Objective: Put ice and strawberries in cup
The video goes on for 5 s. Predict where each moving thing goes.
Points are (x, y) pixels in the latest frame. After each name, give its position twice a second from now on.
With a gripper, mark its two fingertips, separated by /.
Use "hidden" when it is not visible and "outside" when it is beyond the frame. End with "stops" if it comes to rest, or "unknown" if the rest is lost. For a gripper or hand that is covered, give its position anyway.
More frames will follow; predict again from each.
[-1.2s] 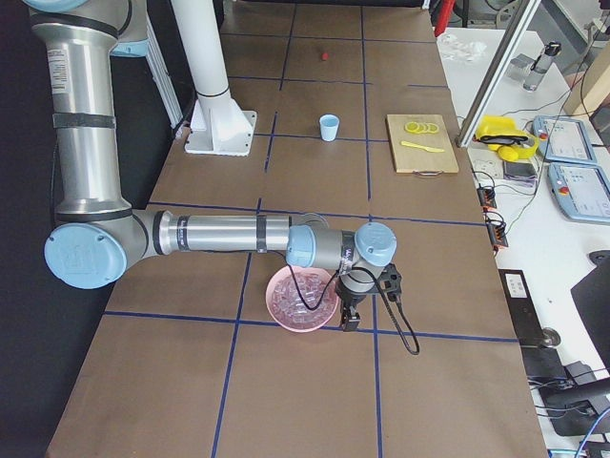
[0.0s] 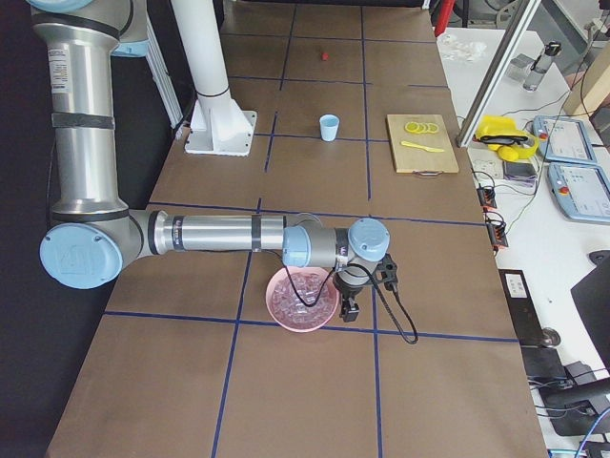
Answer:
clear ice cube: (288, 301) (288, 301) (288, 301) (288, 301) (288, 301) (288, 301) (288, 301) (288, 290) (294, 254) (312, 199) (330, 143)
right gripper: (348, 322)/(348, 313) (327, 313)/(330, 306) (307, 303)/(312, 300) (286, 294)/(295, 293) (285, 298)/(294, 297) (284, 303)/(294, 302) (285, 302)/(292, 301) (287, 289)/(291, 289) (292, 253)/(297, 253) (310, 198)/(315, 197) (329, 142)/(332, 141)

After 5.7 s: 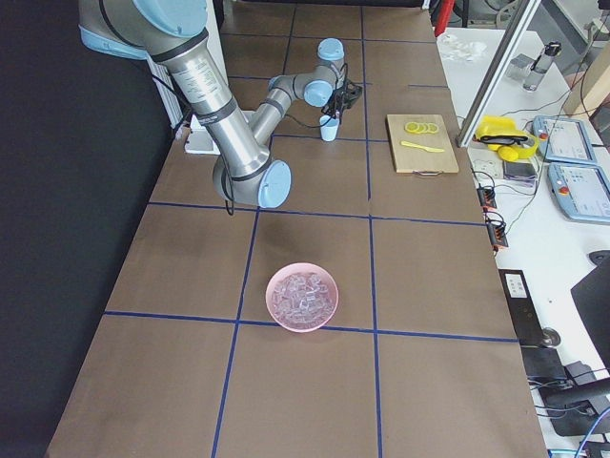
right gripper: (328, 116)/(332, 116) (322, 118)/(328, 118) (319, 148)/(324, 146) (317, 181)/(320, 177) (315, 214)/(315, 208) (308, 257)/(307, 251) (310, 287)/(307, 279) (314, 304)/(310, 297) (317, 315)/(313, 308) stops

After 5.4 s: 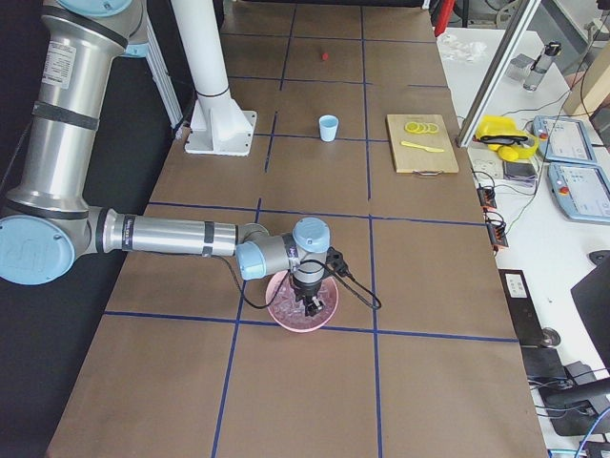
clear ice cube: (312, 314) (308, 304) (304, 293) (306, 258) (315, 197) (323, 136) (324, 130) (324, 123) (325, 117) hidden hidden
right gripper: (313, 315)/(311, 311) (309, 305)/(307, 301) (305, 294)/(303, 290) (307, 259)/(306, 255) (315, 197)/(315, 194) (323, 136)/(324, 134) (323, 130)/(325, 127) (323, 123)/(325, 121) (325, 123)/(328, 121) (336, 150)/(337, 146) (346, 177)/(347, 172)

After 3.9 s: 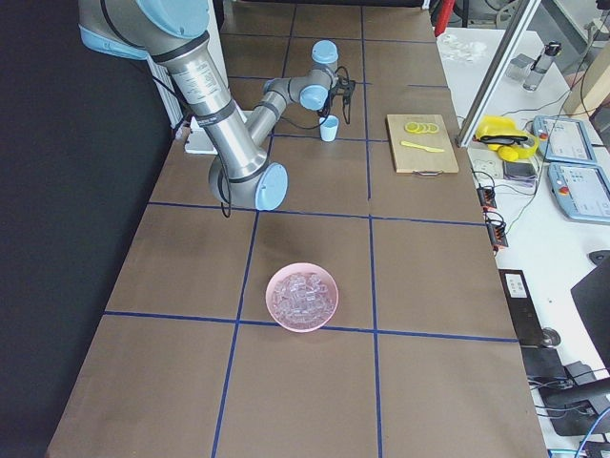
right gripper: (323, 117)/(326, 115) (333, 144)/(335, 141) (344, 171)/(345, 166) (354, 198)/(354, 191) (348, 250)/(348, 243) (332, 284)/(333, 276) (318, 297)/(320, 289) (316, 303)/(318, 295) (314, 309)/(317, 301) (310, 312)/(314, 304) (310, 309)/(312, 304)

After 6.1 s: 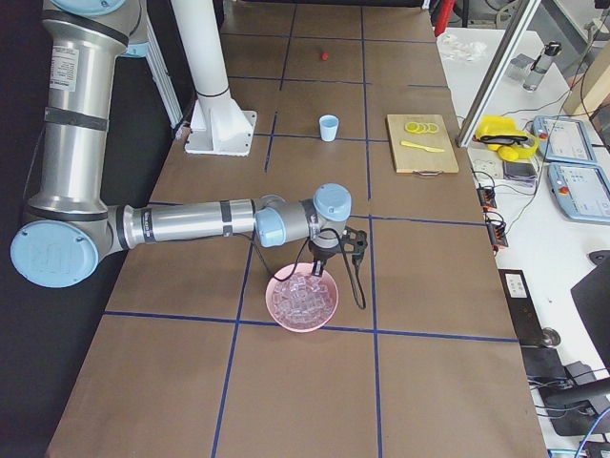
red strawberry: (324, 56) (324, 56) (324, 56) hidden hidden hidden hidden (324, 56) (324, 56) (324, 56) (325, 72)
clear ice cube: (316, 276) (325, 202) (333, 132) hidden hidden hidden hidden hidden hidden hidden hidden
right gripper: (315, 277)/(317, 273) (324, 202)/(326, 199) (332, 131)/(333, 129) (329, 127)/(331, 124) (326, 122)/(329, 119) (327, 126)/(330, 122) (338, 152)/(341, 148) (348, 178)/(351, 173) (351, 192)/(354, 186) (351, 193)/(354, 188) (350, 198)/(352, 192)
left gripper: outside outside outside outside outside outside outside (324, 57)/(325, 53) (323, 58)/(324, 55) (324, 58)/(324, 55) (325, 74)/(325, 71)

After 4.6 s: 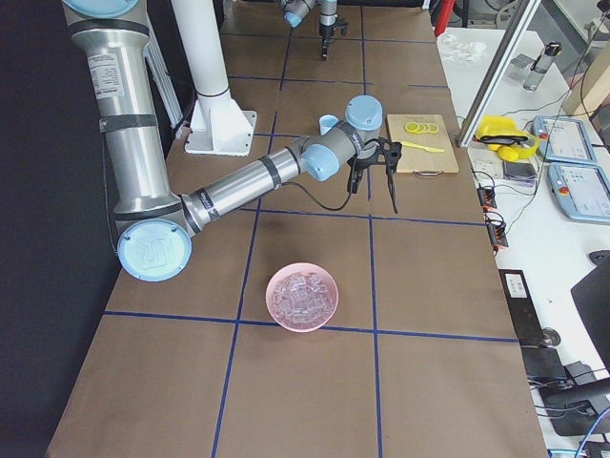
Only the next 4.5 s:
red strawberry: (324, 56) (325, 75) (326, 94) (327, 112) hidden hidden hidden hidden hidden hidden
right gripper: (351, 194)/(354, 188) (349, 199)/(352, 193) (348, 204)/(351, 198) (347, 209)/(349, 203) (347, 209)/(349, 203) (347, 209)/(349, 203) (352, 235)/(353, 229) (359, 272)/(359, 265) (359, 296)/(358, 288) (351, 307)/(350, 299)
left gripper: (324, 58)/(324, 55) (325, 77)/(325, 74) (326, 95)/(326, 92) (327, 113)/(327, 111) (328, 114)/(328, 110) (329, 113)/(329, 108) outside outside outside outside

